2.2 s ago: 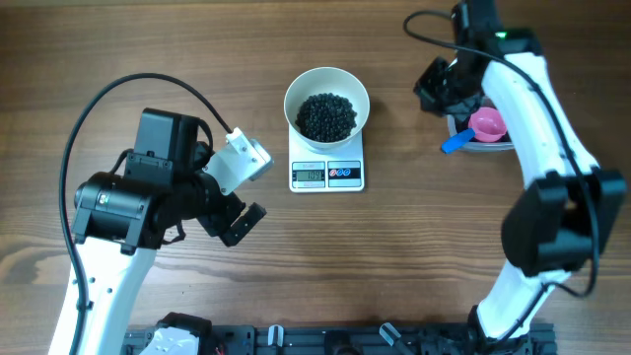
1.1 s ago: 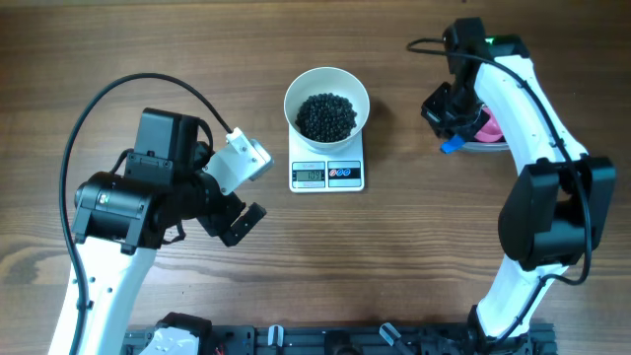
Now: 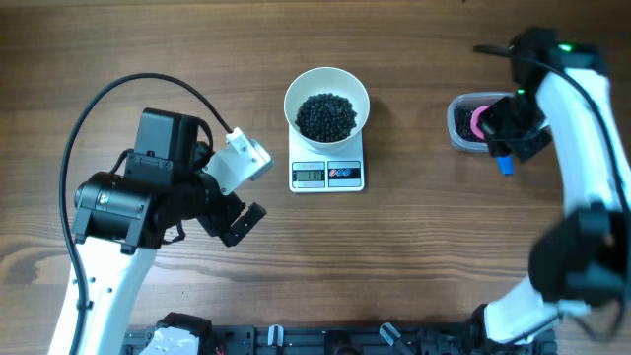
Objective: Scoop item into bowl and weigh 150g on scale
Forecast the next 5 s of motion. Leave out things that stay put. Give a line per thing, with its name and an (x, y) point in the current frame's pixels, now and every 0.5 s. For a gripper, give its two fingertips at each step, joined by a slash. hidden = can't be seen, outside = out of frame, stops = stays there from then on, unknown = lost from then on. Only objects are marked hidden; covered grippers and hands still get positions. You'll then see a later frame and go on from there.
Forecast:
pink scoop with blue handle: (493, 132) (493, 132) (493, 132) (493, 132) (493, 132) (494, 131) (493, 130) (497, 132) (518, 137) (542, 115) (525, 114)
robot's right gripper: (496, 153)/(497, 154) (492, 150)/(509, 201) (482, 174)/(488, 213) (526, 154)/(531, 187) (508, 140)/(511, 166) (501, 142)/(503, 161) (504, 145)/(504, 148) (506, 141)/(506, 142) (545, 136)/(545, 137) (548, 120)/(549, 121) (534, 117)/(535, 117)

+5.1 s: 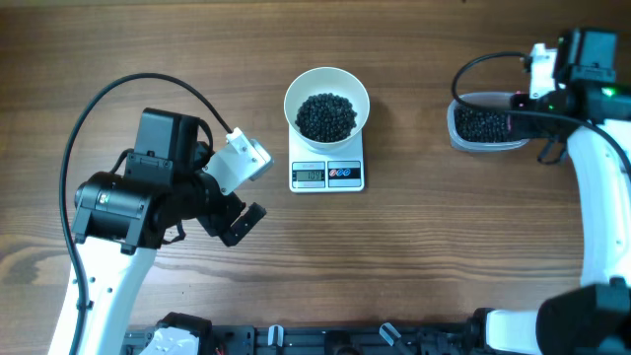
pink scoop with blue handle: (523, 113) (512, 117) (501, 121) (490, 123) (491, 122) (491, 124) (490, 126) (496, 126) (503, 122) (496, 110) (473, 91)
robot's right gripper: (528, 118)/(530, 118) (511, 118)/(512, 117) (509, 115)/(510, 115) (478, 121)/(480, 121) (482, 125)/(483, 125) (500, 127)/(501, 127) (497, 128)/(498, 129) (514, 132)/(514, 132) (528, 129)/(528, 129) (526, 121)/(526, 121) (500, 101)/(500, 101)

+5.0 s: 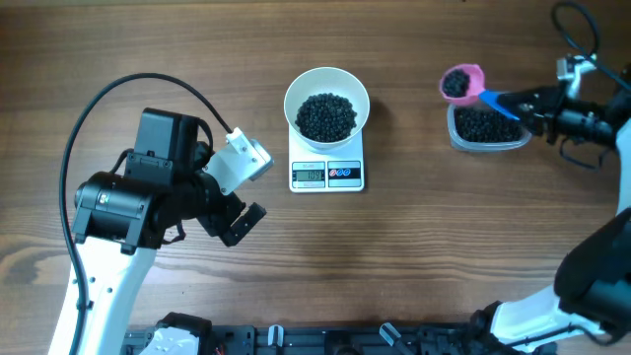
pink scoop with blue handle: (471, 90) (423, 93) (375, 95) (351, 95) (348, 93) (349, 97) (350, 95) (349, 95) (347, 91) (343, 91) (339, 91)
robot's right gripper: (496, 99)/(496, 100) (406, 94)/(407, 94) (373, 100)/(374, 99) (364, 97)/(365, 96) (355, 102)/(356, 102) (363, 105)/(364, 104) (361, 100)/(362, 100) (359, 100)/(360, 100) (358, 101)/(359, 101) (353, 97)/(354, 97) (347, 94)/(348, 94)

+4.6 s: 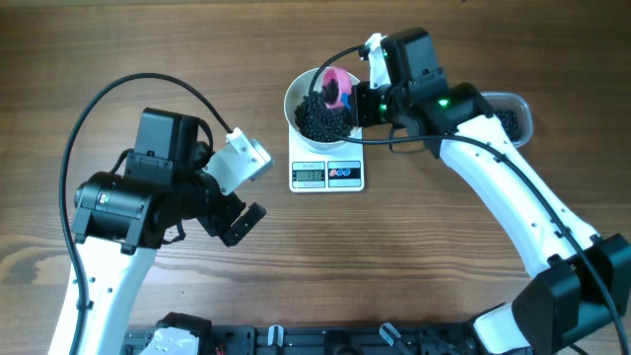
robot's right gripper: (353, 99)/(354, 99) (347, 94)/(348, 93) (348, 96)/(349, 96) (347, 99)/(348, 99) (345, 97)/(346, 97) (347, 100)/(348, 100) (347, 91)/(348, 91) (339, 96)/(340, 96) (345, 90)/(347, 90) (346, 97)/(347, 97) (348, 97)/(349, 96)

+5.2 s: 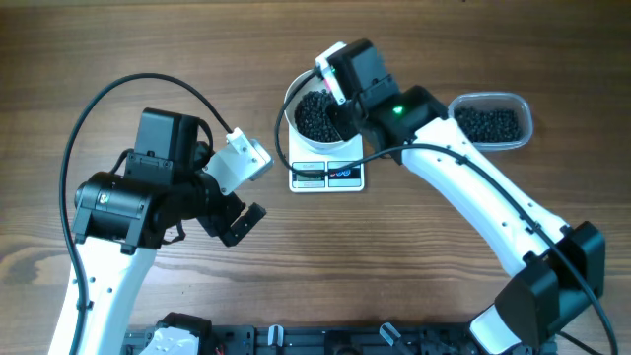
pink scoop with blue handle: (337, 93) (408, 95) (478, 97) (491, 111) (479, 125) (482, 126) (487, 112) (417, 77) (350, 72) (348, 82) (345, 81)
robot's right gripper: (347, 99)/(348, 98) (337, 97)/(338, 96) (482, 96)/(484, 97) (486, 120)/(488, 120) (470, 124)/(471, 124) (485, 122)/(486, 122) (515, 117)/(516, 118) (446, 71)/(447, 71) (360, 85)/(361, 85) (355, 95)/(356, 94) (354, 93)/(355, 93)

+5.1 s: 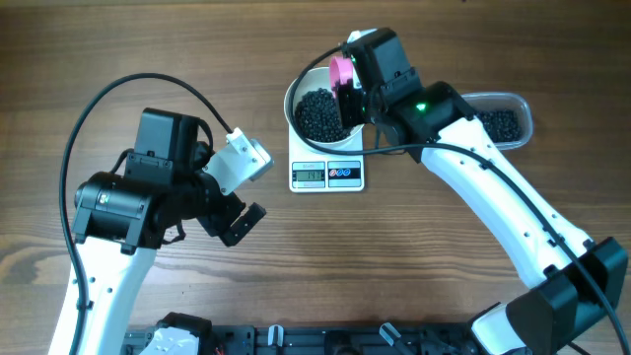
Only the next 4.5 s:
pink scoop with blue handle: (344, 81) (335, 66) (325, 52) (321, 37) (339, 19) (357, 2) hidden hidden hidden hidden
robot's right gripper: (351, 91)/(352, 91) (338, 97)/(340, 97) (335, 90)/(336, 90) (325, 44)/(326, 45) (334, 18)/(335, 18) (370, 0)/(371, 1) (418, 5)/(419, 6) (483, 55)/(484, 56) (502, 108)/(503, 109) (484, 113)/(485, 114)

